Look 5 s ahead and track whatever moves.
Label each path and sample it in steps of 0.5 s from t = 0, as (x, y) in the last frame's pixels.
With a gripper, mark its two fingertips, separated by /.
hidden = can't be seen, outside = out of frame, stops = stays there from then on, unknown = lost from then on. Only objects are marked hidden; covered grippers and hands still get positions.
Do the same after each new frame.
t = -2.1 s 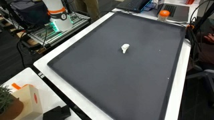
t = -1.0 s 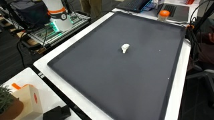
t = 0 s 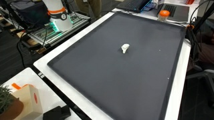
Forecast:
gripper: outside outside outside outside outside outside outside (110, 6)/(120, 3) (114, 24)/(124, 20) (115, 28)/(124, 25) (120, 32)/(129, 28)

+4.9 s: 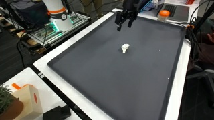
white dough lump: (125, 48) (125, 48) (125, 48) (125, 48) (126, 48) (127, 47) (128, 46) (129, 47) (131, 46) stops
gripper: (119, 31)/(129, 27) (122, 39)/(131, 37) (122, 46)/(132, 44) (124, 49)/(130, 48) (126, 49)/(128, 48) (124, 48)/(127, 48) (121, 46)/(130, 44) (119, 39)/(130, 35) (121, 32)/(133, 25) (126, 31)/(139, 24) (136, 23)/(149, 19)

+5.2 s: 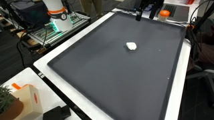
gripper: (138, 21)/(150, 19) (145, 25)/(154, 25) (146, 32)/(154, 33) (141, 32)/(149, 34) (140, 32)/(147, 33) (138, 36)/(144, 36) (138, 37)/(143, 38) (138, 38)/(144, 39) (138, 39)/(143, 40) (138, 36)/(142, 38) (138, 36)/(143, 38)

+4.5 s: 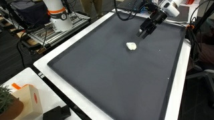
gripper: (138, 36)/(142, 38) (138, 36)/(143, 38) (137, 38)/(142, 38) (136, 40)/(143, 37) (138, 43)/(146, 38) (138, 43)/(146, 38) (133, 45)/(143, 40) (132, 43)/(143, 38) (130, 43)/(142, 37) (131, 47)/(144, 41) (127, 43)/(139, 37)

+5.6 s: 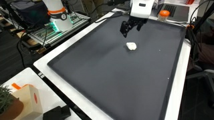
gripper: (125, 37)/(137, 31) (128, 40)/(141, 33) (130, 39)/(143, 33) (125, 40)/(138, 36) (131, 40)/(144, 35) (132, 41)/(146, 36) (131, 40)/(145, 36) (135, 39)/(149, 34) (135, 38)/(149, 33) (132, 39)/(144, 34) (128, 40)/(140, 36)

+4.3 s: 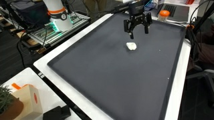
gripper: (133, 38)/(146, 33) (130, 39)/(142, 35) (127, 41)/(139, 36) (127, 40)/(139, 36) (127, 40)/(139, 36) (128, 37)/(141, 33) (126, 37)/(139, 33) stops

